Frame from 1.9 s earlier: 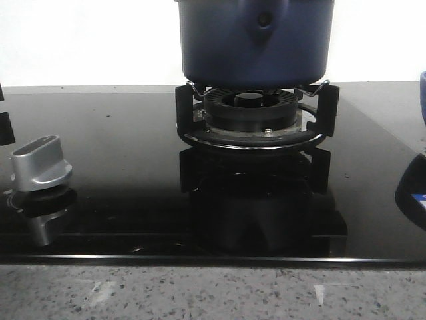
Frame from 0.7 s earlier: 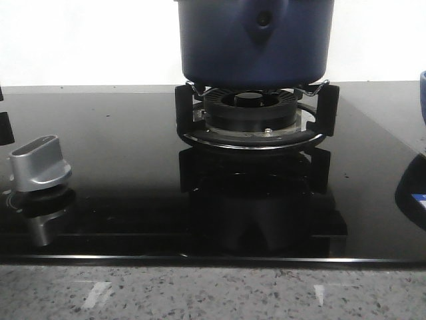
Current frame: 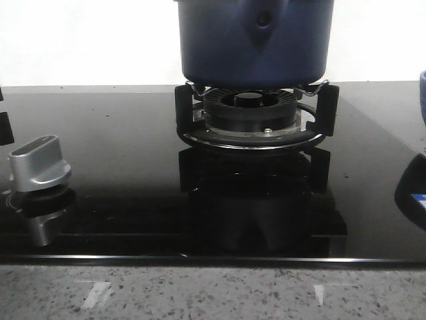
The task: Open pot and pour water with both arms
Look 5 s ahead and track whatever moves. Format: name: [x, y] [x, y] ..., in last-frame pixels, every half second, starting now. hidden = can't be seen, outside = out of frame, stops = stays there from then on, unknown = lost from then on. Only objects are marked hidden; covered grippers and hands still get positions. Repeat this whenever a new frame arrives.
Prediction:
blue bowl: [423, 97] [413, 102] [417, 13] hidden hidden hidden hidden hidden hidden hidden hidden

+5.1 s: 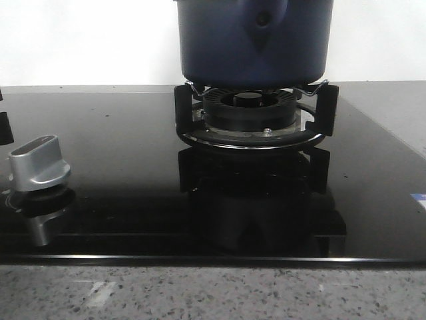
blue bowl: hidden hidden hidden hidden hidden hidden hidden [423, 36] [422, 40] [422, 61] [423, 72]

